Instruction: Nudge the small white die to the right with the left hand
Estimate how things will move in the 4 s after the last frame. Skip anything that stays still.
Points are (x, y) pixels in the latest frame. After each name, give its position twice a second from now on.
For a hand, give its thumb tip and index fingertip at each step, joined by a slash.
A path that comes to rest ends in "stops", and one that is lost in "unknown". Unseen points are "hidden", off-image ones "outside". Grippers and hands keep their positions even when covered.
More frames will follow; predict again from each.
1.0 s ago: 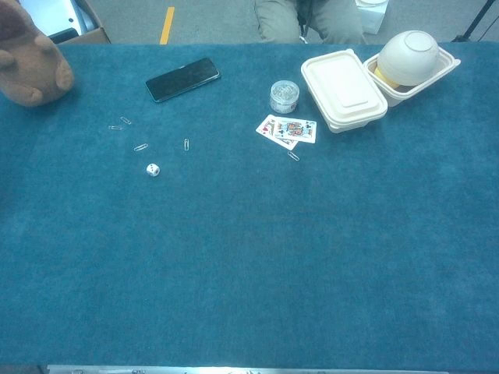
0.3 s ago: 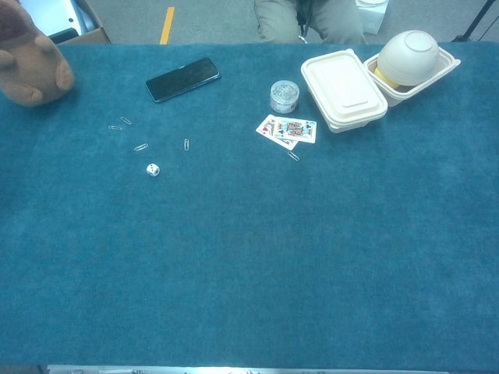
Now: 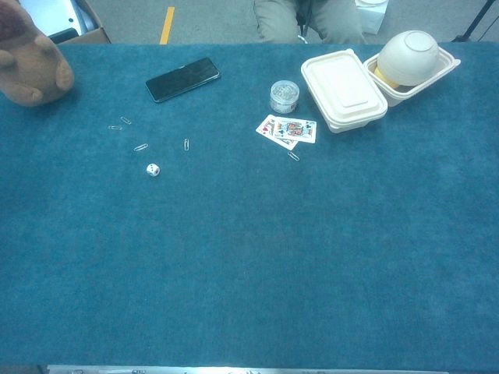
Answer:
small white die: (153, 170) (153, 170) (153, 170) (153, 170) (153, 170) (156, 170) (162, 169) stops
silver and black robot hand: outside (36, 150)/(66, 127) (87, 175)/(115, 157) (102, 181)/(128, 163) (114, 184)/(140, 167) (123, 188)/(148, 171) (132, 189)/(158, 171) (129, 180)/(156, 162) (101, 156)/(128, 133)

